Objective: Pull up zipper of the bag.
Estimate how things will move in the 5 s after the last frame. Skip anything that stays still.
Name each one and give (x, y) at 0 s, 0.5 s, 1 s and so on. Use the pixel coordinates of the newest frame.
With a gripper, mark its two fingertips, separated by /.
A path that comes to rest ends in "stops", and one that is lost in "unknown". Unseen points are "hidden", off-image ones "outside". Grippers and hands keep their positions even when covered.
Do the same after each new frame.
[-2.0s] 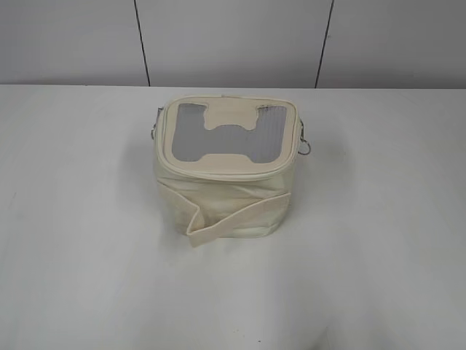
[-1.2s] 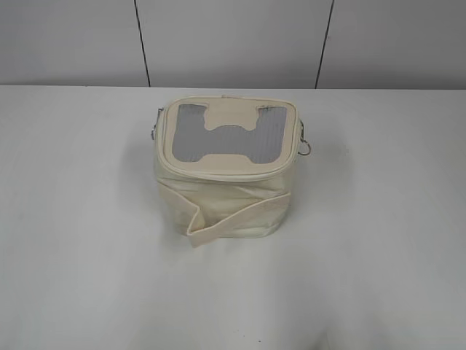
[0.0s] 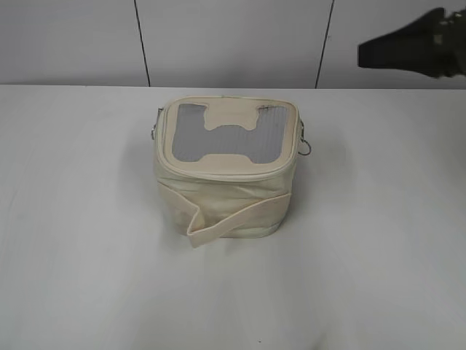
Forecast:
cream fabric bag: (226, 167) (226, 167) (226, 168) (226, 168) (226, 168) (226, 168) (225, 169) (224, 171) (222, 174) (220, 174) (218, 173)
metal ring zipper pull: (155, 127) (155, 127) (154, 127) (154, 125) (152, 125) (152, 124) (147, 126) (138, 132) (131, 157) (148, 194) (160, 203)
metal ring zipper pull: (304, 142) (304, 142) (304, 142) (304, 141) (304, 141) (304, 141) (303, 141) (301, 140) (296, 136) (295, 140) (292, 142)
robot's left gripper: outside outside outside (17, 106)/(39, 114) (117, 146)/(127, 159) (135, 129)/(148, 144) (154, 120)/(163, 129) (143, 134)/(143, 134) (123, 167)/(123, 167) (137, 189)/(137, 189) (141, 218)/(141, 218)
robot's right gripper: (359, 51)/(375, 52) (217, 82)/(228, 79) (206, 105)/(213, 101) (207, 107)/(209, 106) (207, 107)/(208, 106) (207, 107)/(208, 106) (207, 107)/(208, 106) (207, 106)/(208, 106) (197, 110)/(198, 110) (196, 111)/(198, 111) (200, 106)/(201, 106)

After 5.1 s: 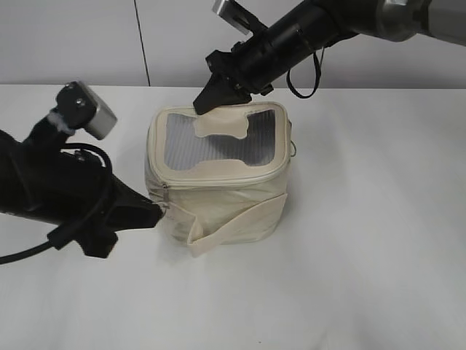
metal ring zipper pull: (162, 203) (228, 207) (222, 206) stops
metal ring zipper pull: (292, 143) (296, 141) (296, 141) (296, 140) (295, 140) (293, 142) (292, 144) hidden (294, 147) (299, 164) (269, 190)
robot's left gripper: (157, 221)/(157, 221) (232, 227)/(232, 227) (183, 210)/(198, 229) (166, 69)/(179, 75) (247, 84)/(256, 91) (249, 115)/(250, 117) (248, 114)/(250, 115) (247, 114)/(248, 115) (247, 114)/(248, 115) (249, 115)/(250, 116) (253, 114)/(255, 114)
robot's right gripper: (200, 106)/(202, 107) (203, 108)/(204, 108) (249, 68)/(265, 74) (327, 95)/(341, 102) (329, 143)/(343, 141) (322, 138)/(336, 132) (284, 156)/(296, 144) (274, 152)/(284, 144) (278, 154)/(278, 154) (306, 182)/(306, 182) (274, 225)/(274, 224)

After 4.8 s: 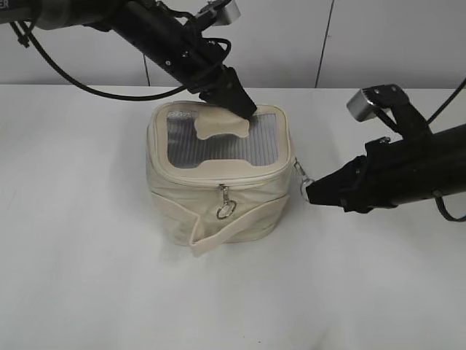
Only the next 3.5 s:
metal ring zipper pull: (226, 204) (215, 203) (214, 200) (214, 201) (221, 201) (222, 201) (219, 202) (218, 203)
metal ring zipper pull: (304, 182) (231, 199) (228, 203) (230, 207) (240, 204) stops
robot's left gripper: (250, 114)/(252, 114) (258, 115)/(259, 116) (261, 112)/(263, 113) (245, 76)/(253, 77) (128, 37)/(140, 40) outside stops
robot's right gripper: (312, 200)/(313, 200) (220, 227)/(220, 226) (206, 214)/(206, 214) (247, 271)/(271, 255) (415, 232)/(448, 216) outside stops

